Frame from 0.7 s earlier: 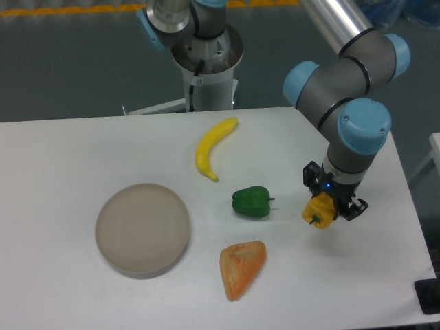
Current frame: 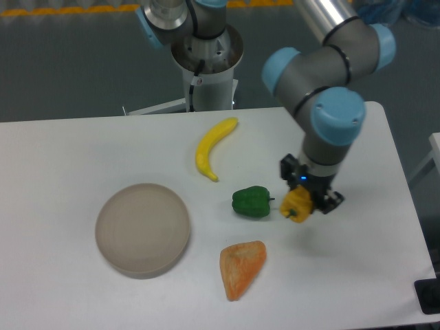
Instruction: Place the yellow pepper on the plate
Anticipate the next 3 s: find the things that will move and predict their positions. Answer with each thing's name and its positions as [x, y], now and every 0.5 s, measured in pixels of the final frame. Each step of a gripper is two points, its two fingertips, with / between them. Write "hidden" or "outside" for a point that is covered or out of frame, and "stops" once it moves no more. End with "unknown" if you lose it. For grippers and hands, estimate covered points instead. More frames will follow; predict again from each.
yellow pepper: [297, 204] [207, 208] [145, 217] [143, 223] [141, 228] stops
gripper: [308, 203]/[301, 197] [219, 208]/[212, 202] [152, 220]/[143, 211] [166, 230]/[140, 204] [238, 217]/[209, 192] [320, 208]/[290, 181] [332, 212]/[304, 184]

